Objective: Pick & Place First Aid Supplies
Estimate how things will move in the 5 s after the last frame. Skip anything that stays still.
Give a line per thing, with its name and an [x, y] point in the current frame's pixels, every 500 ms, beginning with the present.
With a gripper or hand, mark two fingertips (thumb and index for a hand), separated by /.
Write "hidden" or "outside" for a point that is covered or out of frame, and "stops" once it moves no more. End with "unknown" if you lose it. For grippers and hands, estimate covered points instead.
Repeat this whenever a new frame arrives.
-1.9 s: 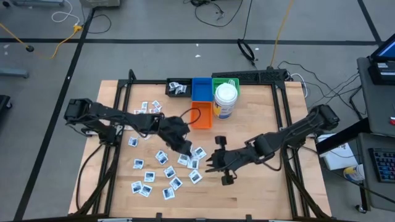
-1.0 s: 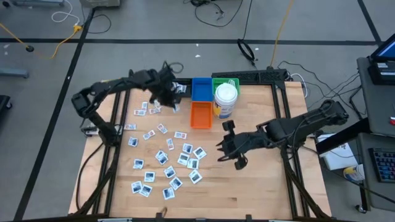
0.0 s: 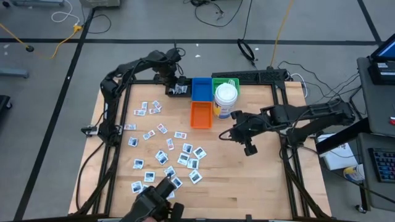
robot's left gripper: [174, 89]/[175, 89] [176, 86]/[182, 87] [184, 74]/[188, 78] [182, 93]/[184, 99] [177, 112]/[177, 117] [178, 114]/[177, 120] [177, 114]/[177, 120] [173, 123]/[174, 127] [151, 135]/[158, 138] [165, 143]/[171, 148] [190, 147]/[195, 154]
robot's right gripper: [230, 138]/[229, 135] [228, 138]/[227, 135] [228, 135]/[227, 133] [231, 135]/[231, 132] [237, 138]/[236, 136] [241, 132]/[241, 130] [245, 135]/[245, 133] stops

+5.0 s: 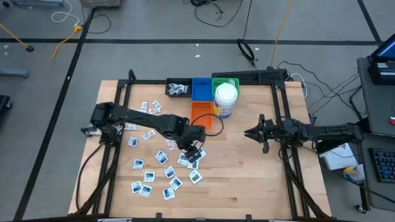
human hand: outside outside outside outside outside outside outside outside [159, 218]/[141, 199] [163, 219]/[146, 203] [168, 220]/[152, 206]
robot's left gripper: [190, 147]/[195, 154] [193, 149]/[198, 156] [198, 151]/[202, 158] [200, 153]/[202, 155] [198, 149]/[198, 149] [185, 132]/[185, 132] [166, 120]/[166, 120] [158, 109]/[158, 109] [167, 93]/[167, 94] [172, 85]/[172, 86] [172, 85]/[176, 89]

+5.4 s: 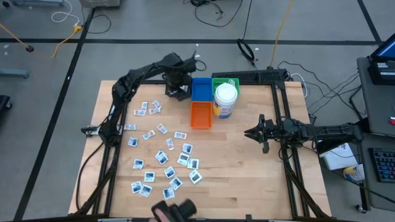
white and yellow wipes canister: [225, 101] [230, 106] [236, 110] [240, 114] stops
robot's left gripper: [172, 94]/[177, 100] [182, 114]/[185, 122] [184, 127]/[187, 135] [184, 130]/[187, 138] [184, 152]/[187, 161] [183, 158]/[188, 167] [181, 155]/[186, 163] [181, 157]/[182, 159] [179, 147]/[180, 148] [175, 132]/[175, 132] [165, 103]/[165, 103]

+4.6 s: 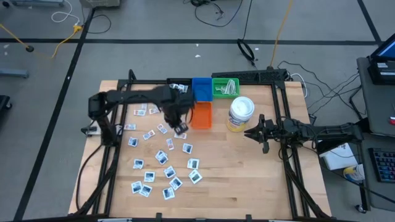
robot's left gripper: [174, 126]/[175, 126] [161, 99]/[161, 99] [163, 90]/[164, 91] [173, 88]/[174, 88] [171, 85]/[177, 90] [175, 94]/[180, 101] [181, 122]/[187, 130] [183, 144]/[188, 153] [187, 158]/[193, 166] [190, 160]/[195, 167] [190, 161]/[193, 166]

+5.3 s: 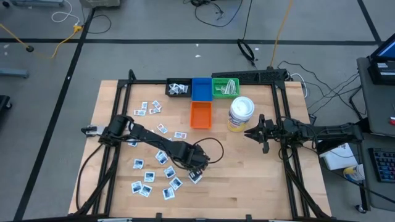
robot's left gripper: [191, 163]/[191, 164] [188, 157]/[188, 157] [180, 137]/[181, 137] [171, 110]/[171, 110] [164, 95]/[164, 96] [174, 85]/[175, 85] [173, 83]/[178, 87] [176, 86]/[181, 92] [184, 101]/[189, 109] [190, 131]/[193, 141] [186, 158]/[187, 169]

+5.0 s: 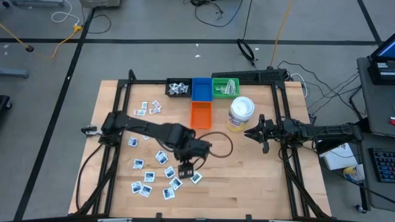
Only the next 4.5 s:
white and blue wipe packet: [195, 176] [195, 176] hidden hidden hidden hidden hidden hidden hidden [177, 88]
robot's left gripper: [186, 157]/[188, 168] [188, 168]/[189, 179] [195, 174]/[196, 185] [195, 172]/[196, 180] [195, 173]/[195, 174] [196, 170]/[196, 170] [196, 160]/[196, 160] [191, 124]/[191, 124] [177, 93]/[177, 93] [174, 82]/[174, 82]

